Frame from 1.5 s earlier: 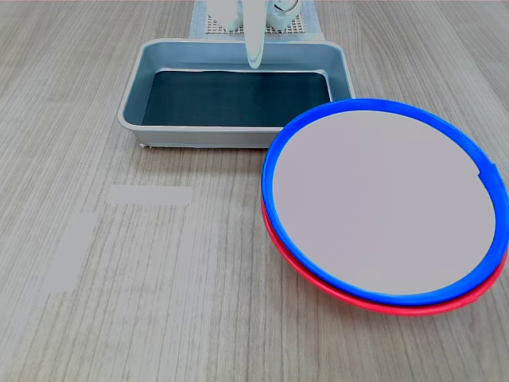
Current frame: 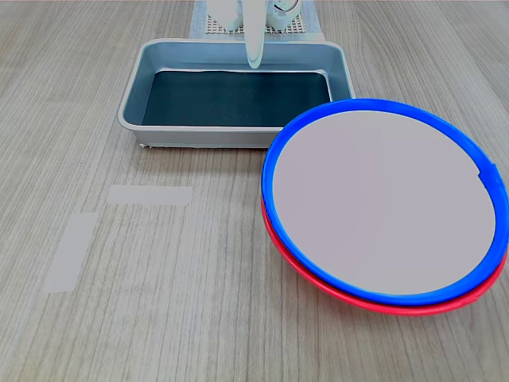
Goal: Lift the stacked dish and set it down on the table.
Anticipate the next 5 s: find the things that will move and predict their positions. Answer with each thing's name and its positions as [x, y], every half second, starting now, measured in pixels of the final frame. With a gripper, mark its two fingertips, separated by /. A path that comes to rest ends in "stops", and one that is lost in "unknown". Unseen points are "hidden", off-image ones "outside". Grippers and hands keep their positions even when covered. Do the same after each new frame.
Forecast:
white bowl with blue rim: [385, 202] [385, 202] [385, 202] [386, 202] [390, 202] [394, 202] [426, 159] [246, 103] [84, 149] [117, 201] [136, 213]
white robot gripper: [254, 68]/[254, 61] [292, 62]/[305, 56] [317, 85]/[351, 82] [318, 123]/[351, 124] [324, 129]/[349, 130] [330, 135]/[348, 136] [348, 97]/[365, 96] [234, 41]/[231, 35] [120, 91]/[108, 89] [143, 142]/[133, 142] [162, 156]/[154, 156]

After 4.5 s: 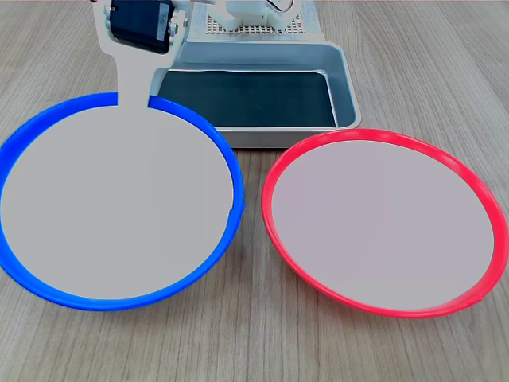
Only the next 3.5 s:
white bowl with blue rim: [117, 201] [136, 213] stops
white robot gripper: [143, 142]/[133, 142] [162, 156]/[154, 156] [161, 159]/[153, 163] [191, 121]/[186, 120] [221, 82]/[219, 77] [246, 54]/[246, 46] [247, 68]/[246, 60] [247, 68]/[246, 60]

